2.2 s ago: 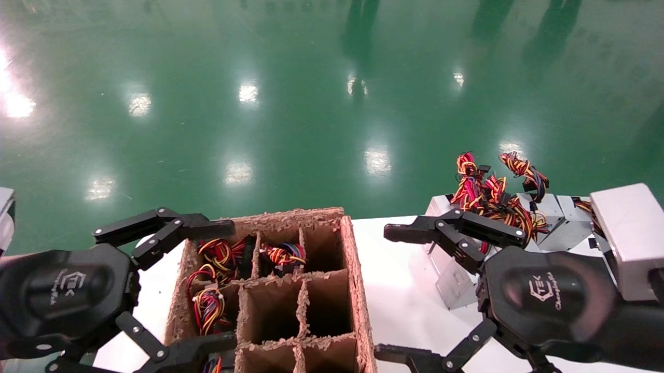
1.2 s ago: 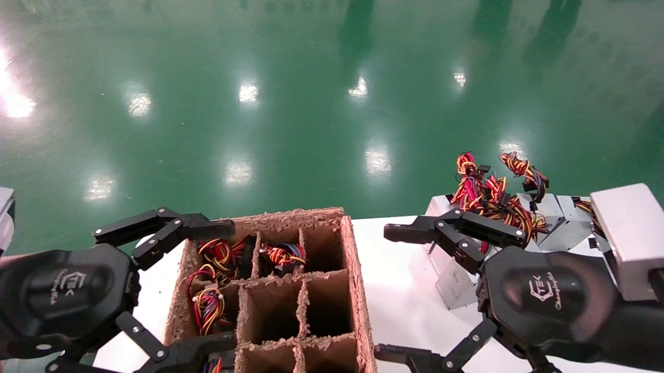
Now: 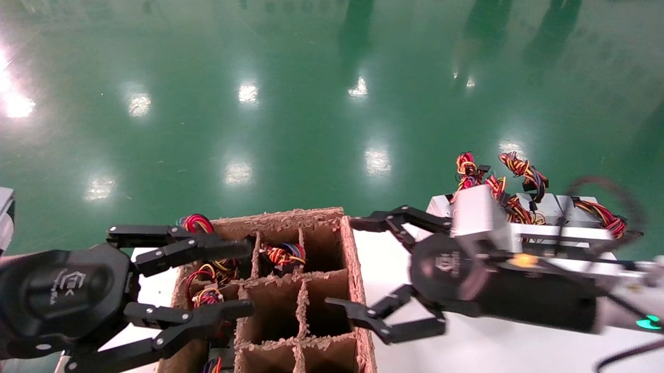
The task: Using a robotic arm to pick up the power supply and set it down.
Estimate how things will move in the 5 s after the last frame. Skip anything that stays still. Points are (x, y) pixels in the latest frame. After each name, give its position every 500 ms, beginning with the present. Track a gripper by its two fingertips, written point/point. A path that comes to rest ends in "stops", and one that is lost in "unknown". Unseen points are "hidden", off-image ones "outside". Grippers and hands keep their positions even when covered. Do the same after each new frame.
grey power supply with coloured cables: (283, 268) (283, 268) (283, 268) (283, 268) (283, 268) (292, 244) (314, 183) (336, 122) (414, 105) (575, 157) (635, 191)
robot's left gripper: (248, 315)/(246, 250) (253, 291)/(253, 269) (254, 282)/(254, 277) stops
robot's right gripper: (340, 297)/(357, 235) (293, 286)/(315, 236) (287, 278)/(308, 236) (285, 272)/(300, 243) (287, 265)/(293, 253) (285, 252)/(288, 247) (288, 202)/(291, 199) (336, 65)/(338, 65) outside outside outside

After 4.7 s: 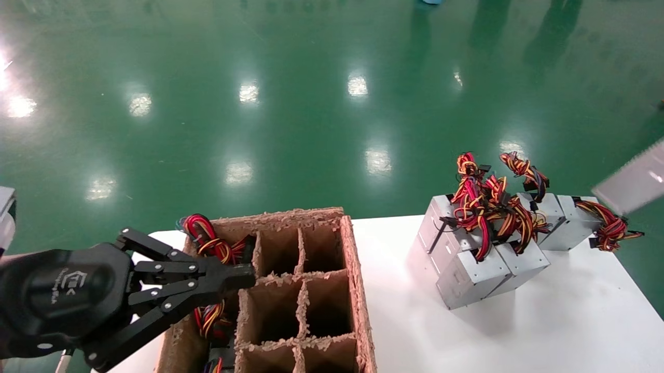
grey power supply with coloured cables: (639, 177) (633, 200) (621, 221) (603, 241) (584, 249) (567, 250) (553, 248) stops
robot's right gripper: outside outside outside outside (640, 210)/(645, 211) (610, 211)/(615, 211) (576, 204)/(581, 204) (567, 198)/(572, 198) (565, 182)/(576, 183) (540, 145)/(564, 146) (492, 164)/(521, 157)

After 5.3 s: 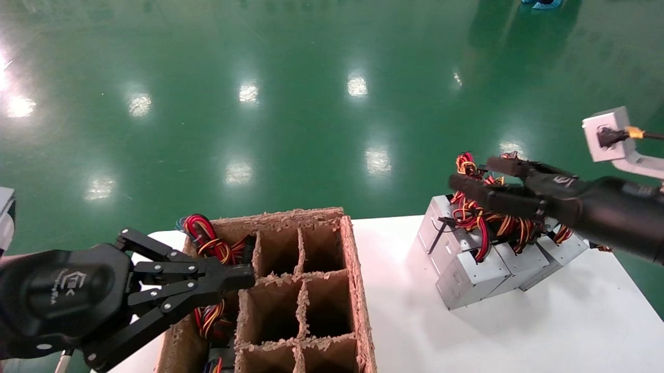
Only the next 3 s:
robot's left gripper: (254, 282)/(254, 277) (254, 283)/(254, 277) (253, 292)/(253, 268) (248, 315)/(246, 249) (238, 335)/(237, 237) (234, 341)/(234, 233) (234, 341)/(234, 233)
robot's right gripper: (464, 183)/(492, 167) (425, 222)/(448, 188) (400, 289)/(412, 221) (397, 353)/(399, 254) (396, 345)/(400, 250) stops

